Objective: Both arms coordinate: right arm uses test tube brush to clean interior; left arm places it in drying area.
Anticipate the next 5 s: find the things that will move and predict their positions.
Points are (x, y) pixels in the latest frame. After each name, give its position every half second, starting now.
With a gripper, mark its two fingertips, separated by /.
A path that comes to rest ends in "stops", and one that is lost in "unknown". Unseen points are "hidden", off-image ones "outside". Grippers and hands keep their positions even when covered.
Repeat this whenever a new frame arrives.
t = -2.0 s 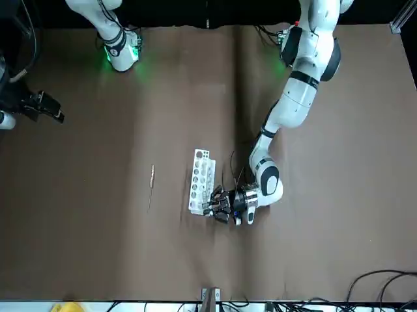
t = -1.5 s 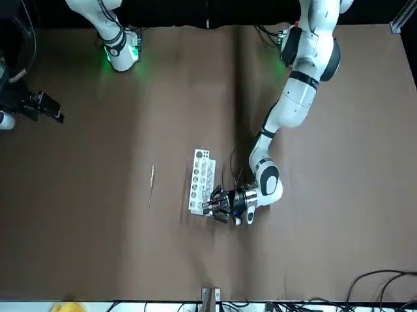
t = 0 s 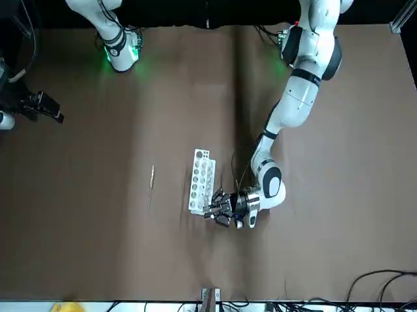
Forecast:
right gripper: (203, 209)/(205, 216) (203, 207)/(204, 214) (203, 205)/(204, 212) (203, 204)/(203, 211) (203, 203)/(203, 210) (203, 203)/(203, 209) (203, 201)/(204, 207) stops

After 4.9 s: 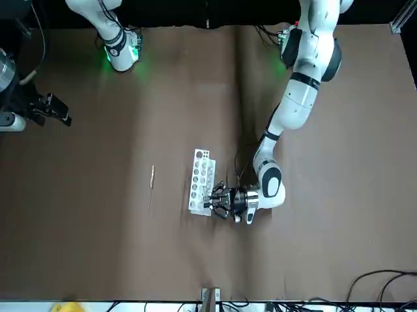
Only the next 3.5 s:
right gripper: (204, 199)/(205, 205) (205, 193)/(206, 210) (206, 187)/(207, 214) (223, 183)/(220, 210) (240, 179)/(234, 205) (267, 169)/(262, 191) (301, 154)/(299, 171) (328, 142)/(329, 155)

